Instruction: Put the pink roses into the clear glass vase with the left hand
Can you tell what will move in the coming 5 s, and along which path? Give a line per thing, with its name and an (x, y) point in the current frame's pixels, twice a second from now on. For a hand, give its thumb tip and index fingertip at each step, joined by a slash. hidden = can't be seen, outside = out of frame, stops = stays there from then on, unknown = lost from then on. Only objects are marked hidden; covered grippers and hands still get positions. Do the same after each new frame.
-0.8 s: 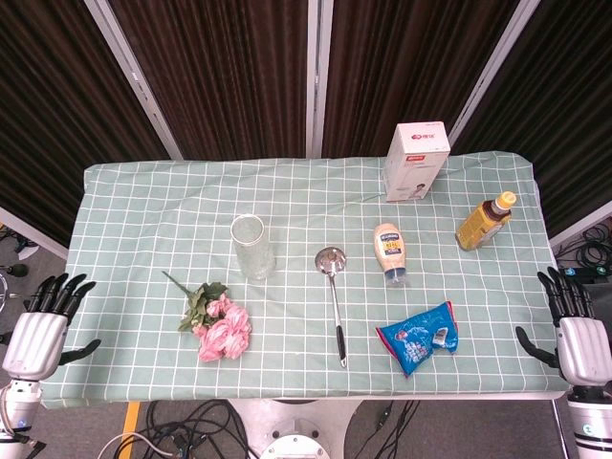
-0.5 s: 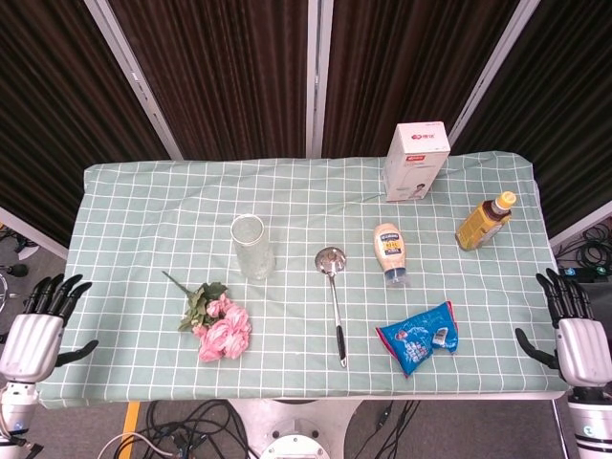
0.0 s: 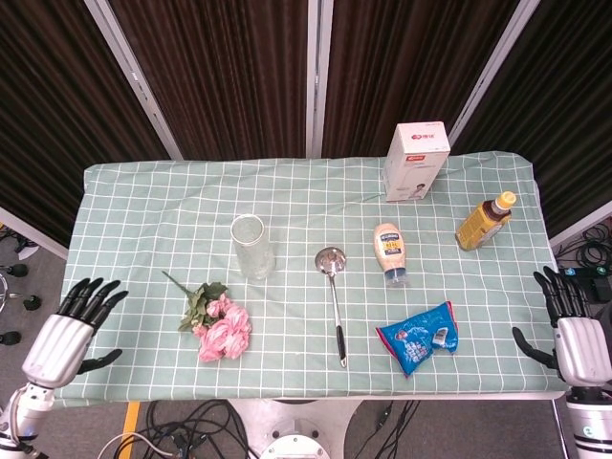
pink rose bouquet: (215, 319) (215, 319) (215, 319) (215, 319) (213, 318) (202, 320) (185, 305) (123, 267) (67, 228) (87, 205) (150, 188)
left robot hand: (121, 351)/(127, 293) (162, 356)/(183, 297) (194, 357)/(224, 303) (217, 360)/(254, 310) (213, 362)/(253, 316) (212, 357)/(237, 327) (202, 341)/(223, 317) (152, 301)/(161, 270) (101, 251)/(96, 217) (99, 190)/(82, 173) (146, 161)/(137, 148)

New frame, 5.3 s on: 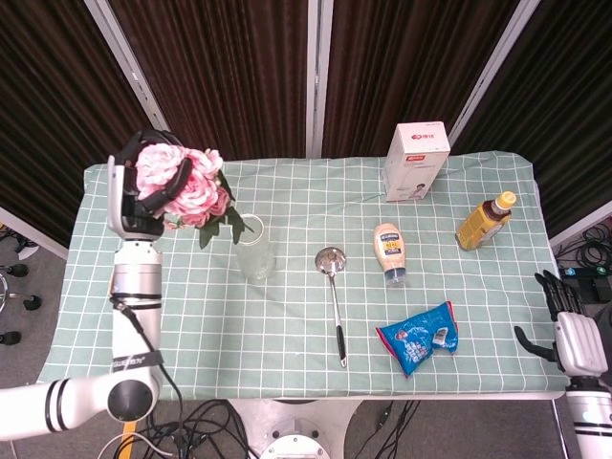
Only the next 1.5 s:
pink rose bouquet: (189, 189) (211, 198) (230, 223) (232, 228)
left robot hand: (187, 160)/(180, 146) (221, 172)/(209, 160) (235, 206)/(220, 170) (175, 205)/(151, 164)

